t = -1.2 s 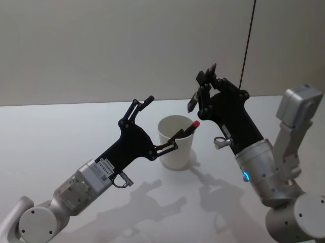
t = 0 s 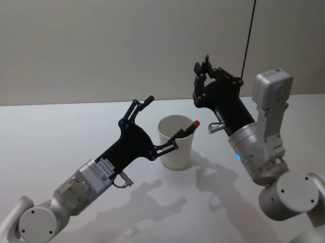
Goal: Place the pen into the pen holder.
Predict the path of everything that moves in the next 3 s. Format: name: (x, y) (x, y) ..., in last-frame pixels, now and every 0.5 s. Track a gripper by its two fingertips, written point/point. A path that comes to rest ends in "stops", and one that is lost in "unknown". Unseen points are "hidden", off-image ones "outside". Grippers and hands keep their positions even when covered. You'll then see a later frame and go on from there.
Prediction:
black pen: (201, 80) (191, 97) (181, 138) stops
right gripper: (197, 63)/(205, 61) (187, 72)/(197, 68) (175, 78)/(193, 71) (166, 80)/(196, 67) stops

